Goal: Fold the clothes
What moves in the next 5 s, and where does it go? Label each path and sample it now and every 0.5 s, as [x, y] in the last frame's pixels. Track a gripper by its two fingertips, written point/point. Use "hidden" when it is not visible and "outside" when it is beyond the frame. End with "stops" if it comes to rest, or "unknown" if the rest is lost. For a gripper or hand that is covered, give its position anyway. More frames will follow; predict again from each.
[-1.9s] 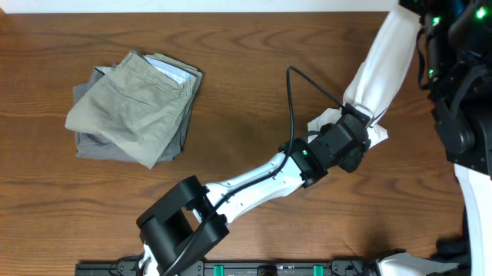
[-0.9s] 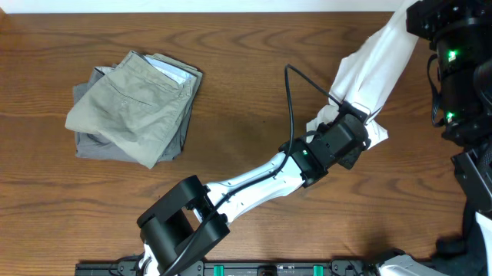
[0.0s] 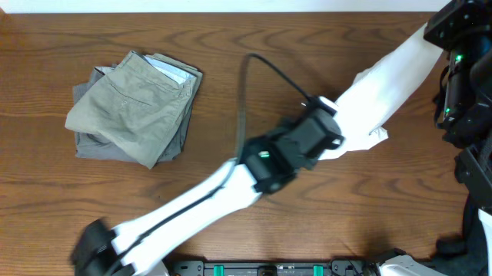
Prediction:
white T-shirt with robot print: [374, 103] [317, 103] [311, 112] [284, 112] [277, 114] [286, 119] [296, 123] [311, 176] [321, 127] [311, 132] [311, 132]
robot's left gripper: [306, 126]/[307, 126] [197, 106]/[198, 106] [144, 91]/[145, 91] [108, 75]/[110, 75] [91, 93]/[93, 94] [180, 62]/[182, 62] [145, 95]/[147, 96] [178, 57]/[179, 58] [237, 10]/[242, 15] [204, 0]/[238, 23] [169, 45]/[211, 61]
robot's right gripper: outside [445, 0]/[445, 0] [472, 22]/[472, 22] [483, 34]/[483, 34] outside outside outside outside [443, 26]/[444, 26] [418, 50]/[456, 59] [429, 94]/[448, 102]

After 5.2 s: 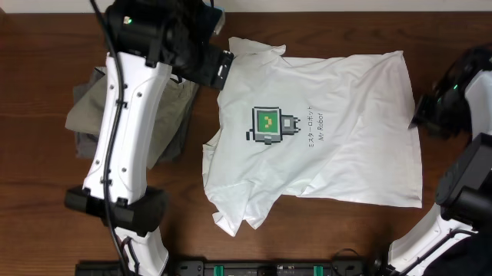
white T-shirt with robot print: [311, 132] [311, 132] [322, 135] [329, 137] [328, 137] [324, 136] [311, 131] [310, 129] stops
robot's left gripper: [183, 63]/[221, 77] [205, 94]/[237, 104] [210, 110]/[240, 118] [220, 112]/[248, 120] [231, 129]/[247, 135] [236, 129]/[237, 130] [221, 122]/[222, 122] [213, 119]/[214, 119] [190, 110]/[216, 114] [189, 158]/[216, 158] [204, 181]/[207, 181]
robot's right gripper: [412, 125]/[427, 133] [414, 163]/[417, 164] [443, 177]/[443, 177] [439, 156]/[445, 162] [448, 131]/[461, 143] [425, 126]/[431, 130] [402, 163]/[404, 165] [423, 163]/[424, 165] [422, 138]/[429, 145] [399, 144]/[409, 153] [406, 186]/[408, 188]

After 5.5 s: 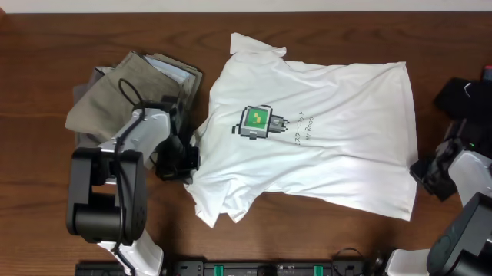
white T-shirt with robot print: [307, 131] [307, 131] [309, 132] [317, 139] [317, 139] [317, 139] [314, 138] [300, 132] [292, 128] [295, 128] [299, 129]
robot's left gripper: [192, 182]/[192, 182] [191, 182]/[191, 182] [191, 182]/[191, 182] [188, 183]/[193, 182] [192, 167]/[200, 166] [223, 120]/[226, 121] [219, 119]/[219, 119] [195, 110]/[208, 111] [178, 94]/[205, 96] [177, 121]/[205, 124] [186, 192]/[212, 190]
robot's right gripper: [423, 182]/[424, 184] [398, 186]/[407, 195] [417, 192]/[420, 197] [429, 189]/[436, 199] [429, 153]/[439, 165] [400, 141]/[411, 151] [393, 138]/[405, 148] [384, 151]/[397, 161] [390, 171]/[395, 176] [404, 166]/[407, 169] [393, 135]/[405, 149]

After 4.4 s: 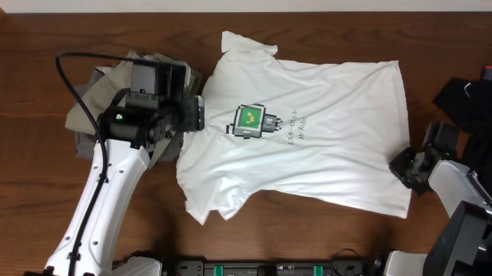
white T-shirt with robot print: [294, 128] [299, 129] [299, 129] [299, 129] [301, 128] [303, 127] [304, 126] [304, 125] [308, 115] [308, 111] [307, 110]
robot's left gripper: [175, 109]/[203, 111] [182, 175]/[209, 175] [197, 220]/[218, 216] [199, 216]/[205, 214] [207, 201]/[208, 201] [208, 166]/[209, 166] [208, 166]/[208, 166] [206, 177]/[206, 177] [206, 156]/[207, 156] [209, 131]/[210, 131] [197, 126]/[220, 127]
robot's right gripper: [400, 170]/[403, 173] [392, 142]/[403, 155] [392, 132]/[405, 146] [389, 139]/[402, 152] [384, 156]/[398, 169] [389, 185]/[406, 203] [390, 206]/[402, 218] [407, 200]/[407, 200] [426, 161]/[426, 161] [422, 123]/[422, 123] [410, 110]/[419, 122]

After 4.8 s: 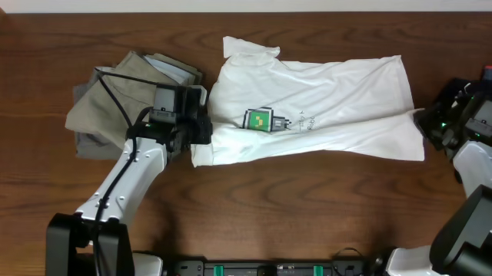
white T-shirt with robot print: [307, 110] [307, 110] [307, 110] [307, 110] [309, 111] [314, 118] stops
robot's left gripper: [205, 124]/[212, 125] [198, 147]/[220, 148] [196, 164]/[215, 164] [204, 165]/[205, 165] [197, 164]/[197, 164] [183, 163]/[195, 163] [183, 127]/[200, 126] [213, 53]/[229, 52] [231, 48]/[246, 46] [233, 51]/[242, 49] [232, 54]/[240, 53]
robot's right gripper: [417, 113]/[418, 116] [398, 124]/[408, 137] [402, 150]/[415, 165] [409, 156]/[414, 163] [427, 161]/[427, 161] [433, 161]/[438, 169] [447, 126]/[455, 138] [415, 65]/[429, 75] [392, 83]/[404, 92] stops

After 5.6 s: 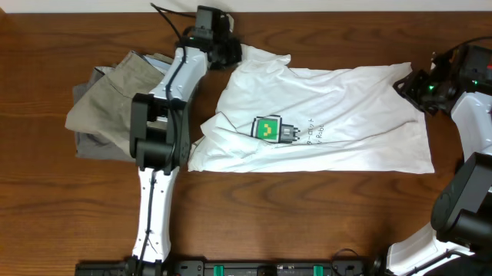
white T-shirt with robot print: [314, 119] [314, 119] [314, 119] [315, 120] [315, 121] [317, 124] [318, 129] [316, 135] [314, 140] [310, 141] [307, 141]
robot's left gripper: [238, 52]/[239, 51] [230, 28]/[231, 28] [237, 45]/[238, 45] [243, 38]/[244, 39] [240, 47]/[241, 47] [221, 61]/[222, 61] [208, 101]/[209, 101] [209, 130]/[210, 130] [203, 129]/[224, 129] [204, 119]/[229, 120] [206, 115]/[230, 117]
robot's right gripper: [396, 84]/[405, 92] [409, 67]/[421, 75] [395, 78]/[413, 90] [398, 68]/[413, 77] [399, 72]/[399, 72] [436, 73]/[436, 73] [429, 110]/[429, 110] [435, 144]/[436, 145] [432, 125]/[458, 141] [410, 137]/[426, 145] [425, 125]/[425, 125]

